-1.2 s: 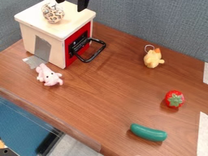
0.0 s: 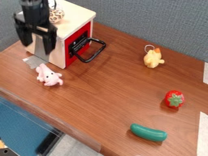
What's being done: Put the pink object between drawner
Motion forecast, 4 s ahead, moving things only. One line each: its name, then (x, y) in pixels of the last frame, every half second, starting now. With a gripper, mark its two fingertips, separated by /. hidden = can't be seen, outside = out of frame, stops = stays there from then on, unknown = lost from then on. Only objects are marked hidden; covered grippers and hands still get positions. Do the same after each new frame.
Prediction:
pink plush toy: (49, 75) (49, 75) (48, 77) (67, 65) (86, 53) (104, 42) (117, 36) (122, 43) (117, 46)
robot gripper: (27, 46)/(48, 54) (31, 62)/(51, 70) (35, 70)/(50, 76) (56, 58)/(67, 62) (77, 46)/(85, 49) (98, 34)/(102, 36) (111, 29)/(115, 30) (118, 35)/(123, 37) (115, 36)/(123, 39)

